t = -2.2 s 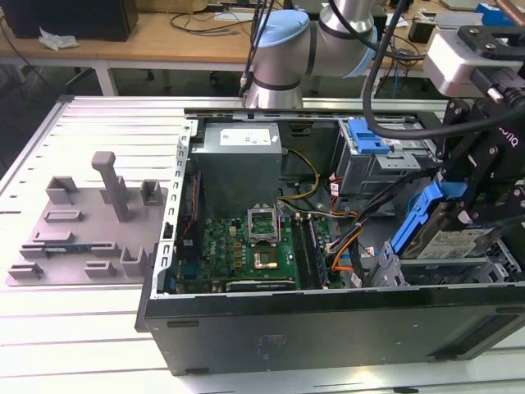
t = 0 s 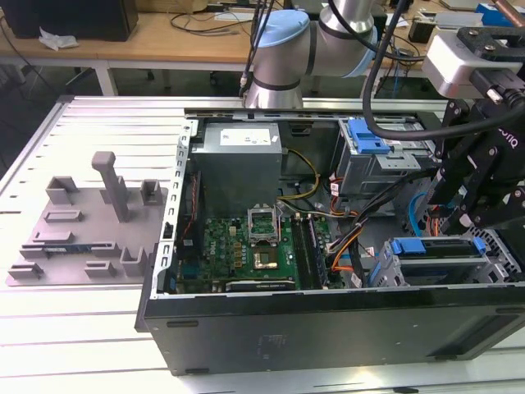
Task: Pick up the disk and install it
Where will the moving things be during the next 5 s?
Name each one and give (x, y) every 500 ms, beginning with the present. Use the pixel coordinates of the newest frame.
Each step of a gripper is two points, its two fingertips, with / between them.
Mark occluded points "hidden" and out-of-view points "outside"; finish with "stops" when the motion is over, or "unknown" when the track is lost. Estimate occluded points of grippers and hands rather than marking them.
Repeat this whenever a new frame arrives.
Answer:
gripper: (443, 195)/(456, 220) (443, 195)/(457, 220) (442, 196)/(456, 220) (441, 195)/(456, 218) (436, 189)/(451, 210) (430, 178)/(444, 197) (427, 173)/(441, 190) (428, 169)/(443, 185) (440, 168)/(455, 185) (441, 165)/(457, 179) (441, 162)/(458, 174)

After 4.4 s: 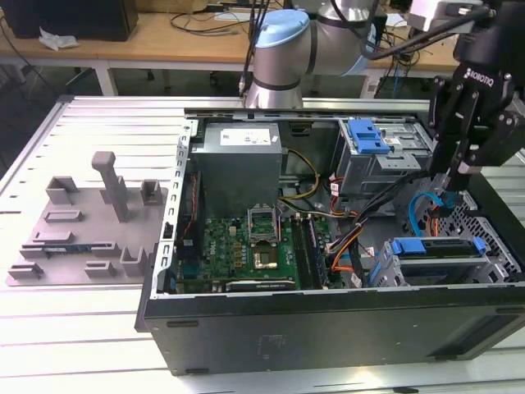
gripper: (441, 166)/(457, 180) (441, 162)/(458, 174) (451, 161)/(469, 173) (461, 161)/(478, 173) (462, 163)/(479, 174) (462, 161)/(479, 170) (462, 161)/(477, 170) (458, 164)/(470, 173) (458, 168)/(469, 177) (456, 170)/(467, 179) (454, 172)/(465, 182)

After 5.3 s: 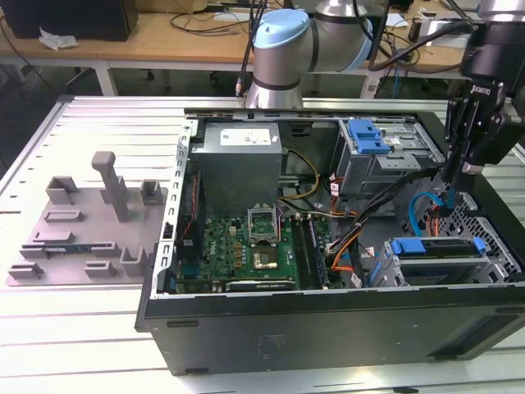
gripper: (455, 176)/(463, 183) (454, 179)/(462, 186) (451, 183)/(460, 190) (450, 186)/(458, 193) (451, 186)/(459, 194) (451, 187)/(459, 194) (454, 190)/(457, 193) (455, 191)/(458, 193) (455, 191)/(457, 193) (456, 194)/(458, 196) (458, 196)/(461, 198)

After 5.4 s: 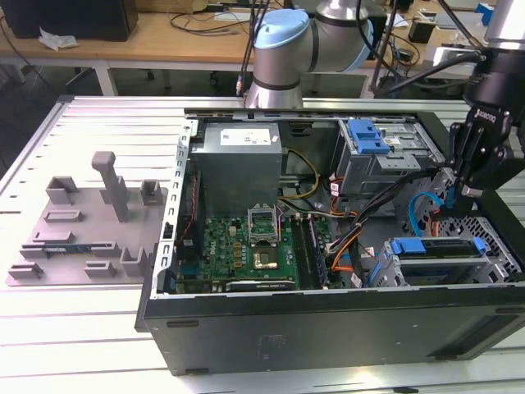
gripper: (460, 200)/(462, 203) (459, 202)/(462, 204) (461, 204)/(464, 207) (462, 205)/(465, 208) (464, 210)/(466, 213) (464, 211)/(467, 214) (461, 209)/(464, 213) (460, 209)/(462, 213) (461, 211)/(463, 215) stops

